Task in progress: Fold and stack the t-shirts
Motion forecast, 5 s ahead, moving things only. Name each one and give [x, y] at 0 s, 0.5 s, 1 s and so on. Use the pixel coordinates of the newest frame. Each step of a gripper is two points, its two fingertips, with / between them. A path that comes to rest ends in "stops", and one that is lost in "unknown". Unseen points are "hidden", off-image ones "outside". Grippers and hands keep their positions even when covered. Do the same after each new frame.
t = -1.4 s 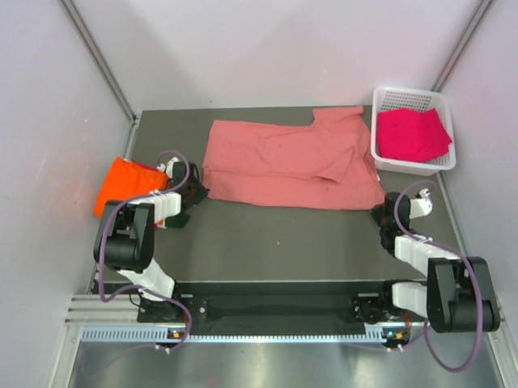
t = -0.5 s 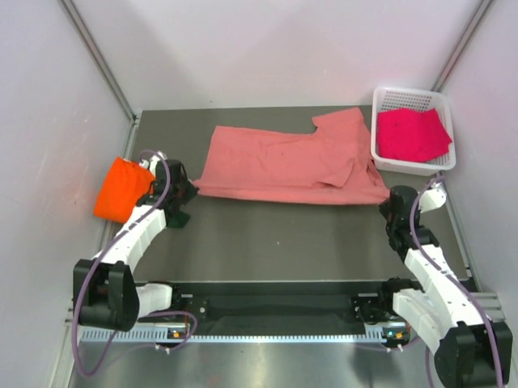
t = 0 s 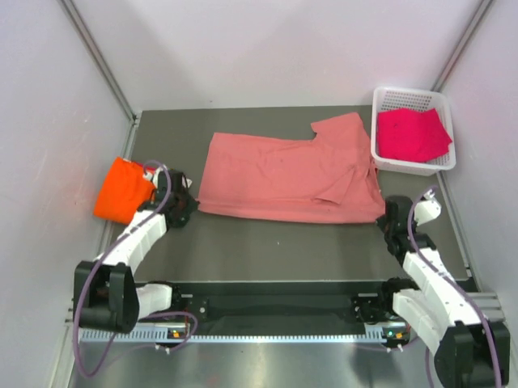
salmon pink t-shirt: [296, 174] [296, 184] [295, 194] [295, 200] stops
robot's left gripper: [195, 205]/[195, 205] [184, 182]/[184, 182] [189, 224]/[189, 224] [175, 229]/[191, 211] [185, 196]/[204, 180] [196, 170]/[214, 156] [200, 163]/[219, 150] [204, 152]/[223, 140] [207, 154]/[225, 144] stops
robot's right gripper: [387, 218]/[387, 218] [392, 193]/[392, 193] [390, 231]/[391, 231] [394, 211]/[407, 227] [373, 161]/[393, 169] [356, 134]/[377, 139] [344, 113]/[370, 118] [337, 119]/[361, 123] [338, 123]/[361, 126] [338, 127]/[361, 130] [341, 127]/[361, 130]

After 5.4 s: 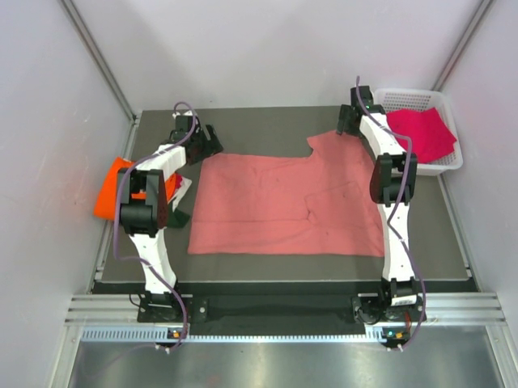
salmon pink t-shirt: [295, 200] [295, 200] [295, 200] [295, 200] [295, 200] [295, 200] [295, 200] [294, 201] [293, 203] [292, 206] [292, 211]
robot's left gripper: [203, 158]/[222, 149] [197, 158]/[214, 150] [201, 160]/[215, 154] [211, 159]/[211, 159] [210, 158]/[210, 158] [207, 151]/[207, 151] [206, 154]/[206, 154] [204, 155]/[204, 155] [204, 158]/[204, 158] [199, 161]/[199, 161] [200, 168]/[200, 168]
robot's right gripper: [341, 134]/[359, 137] [348, 138]/[350, 139] [347, 138]/[349, 139] [349, 139]/[349, 139] [353, 128]/[353, 128] [353, 130]/[353, 130] [356, 132]/[356, 132] [358, 138]/[358, 138] [363, 142]/[363, 142] [366, 153]/[366, 153] [376, 163]/[376, 163]

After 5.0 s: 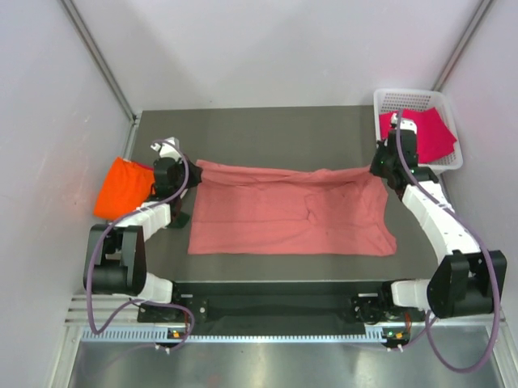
robot's left gripper: [200, 168]/[200, 168] [201, 178]/[201, 178] [184, 199]/[197, 191] [171, 192]/[189, 174] [194, 186]/[210, 174] [204, 187]/[209, 184] [203, 188]/[203, 188] [188, 223]/[204, 214] [196, 211]/[213, 202] [202, 212]/[218, 205] [205, 214]/[219, 209]
robot's right gripper: [376, 164]/[376, 164] [383, 175]/[383, 175] [375, 196]/[395, 204] [353, 188]/[369, 192] [316, 192]/[327, 192] [316, 192]/[325, 192] [317, 192]/[325, 192] [319, 193]/[327, 194] [331, 187]/[344, 188] [333, 194]/[344, 195] [338, 190]/[349, 192]

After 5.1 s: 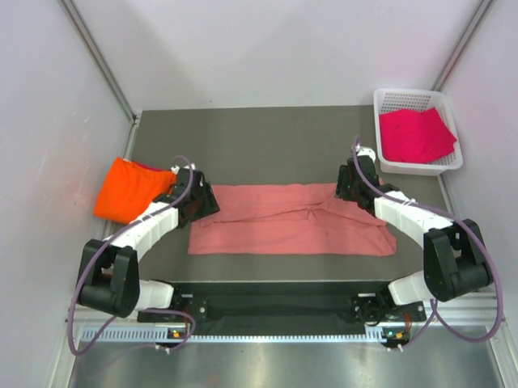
robot's left gripper: [206, 215]/[219, 209] [201, 222]/[214, 217] [197, 224]/[210, 219] [204, 221]/[204, 221] [192, 214]/[192, 214] [194, 220]/[202, 216] [202, 223]/[207, 221] [201, 219]/[201, 219] [188, 215]/[191, 214] [179, 212]/[202, 201] [211, 193]/[236, 186]
robot's right gripper: [338, 190]/[350, 191] [339, 192]/[350, 193] [339, 192]/[350, 193] [339, 192]/[350, 193] [341, 192]/[352, 193] [344, 191]/[355, 192] [344, 190]/[355, 192] [344, 190]/[355, 192] [348, 190]/[359, 193] [356, 185]/[375, 192] [363, 184]/[388, 196]

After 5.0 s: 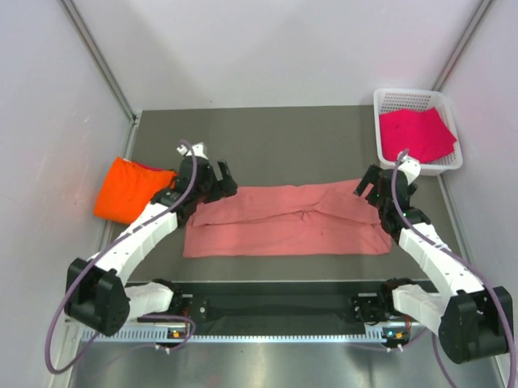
robot's left gripper: [211, 193]/[236, 186] [275, 180]/[296, 180] [308, 185]/[322, 186] [330, 192]/[338, 194] [329, 192]/[340, 195] [335, 193]/[335, 193] [328, 191]/[339, 194] [324, 190]/[334, 194] [329, 193]/[329, 193] [327, 197]/[327, 197] [318, 213]/[318, 213]
robot's right gripper: [363, 184]/[388, 196] [380, 194]/[395, 205] [369, 203]/[382, 212] [372, 199]/[384, 208] [373, 198]/[385, 207] [373, 198]/[386, 207] [374, 198]/[386, 207] [374, 198]/[386, 207] [373, 198]/[386, 207] [374, 198]/[386, 207] [370, 201]/[386, 211]

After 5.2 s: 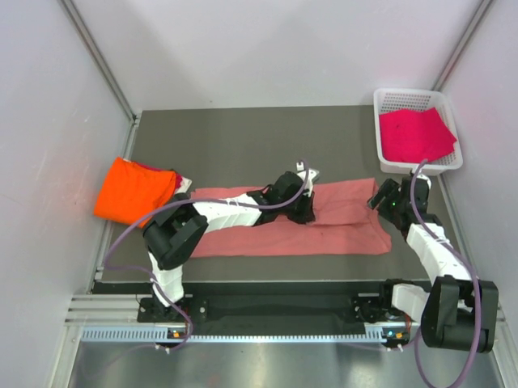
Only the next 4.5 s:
robot's left gripper: [315, 219]/[315, 219] [301, 215]/[314, 221] [281, 187]/[294, 188] [276, 198]/[288, 198] [274, 199]/[286, 199] [266, 202]/[278, 202] [265, 207]/[277, 206] [266, 205]/[278, 205] [305, 190]/[317, 190] [321, 201]/[332, 199]
robot's right gripper: [370, 201]/[387, 213] [362, 200]/[377, 208] [347, 200]/[357, 203] [355, 217]/[362, 219] [359, 210]/[364, 213] [338, 208]/[342, 209] [345, 226]/[350, 227] [351, 217]/[356, 219] [343, 210]/[347, 212] [337, 210]/[351, 215]

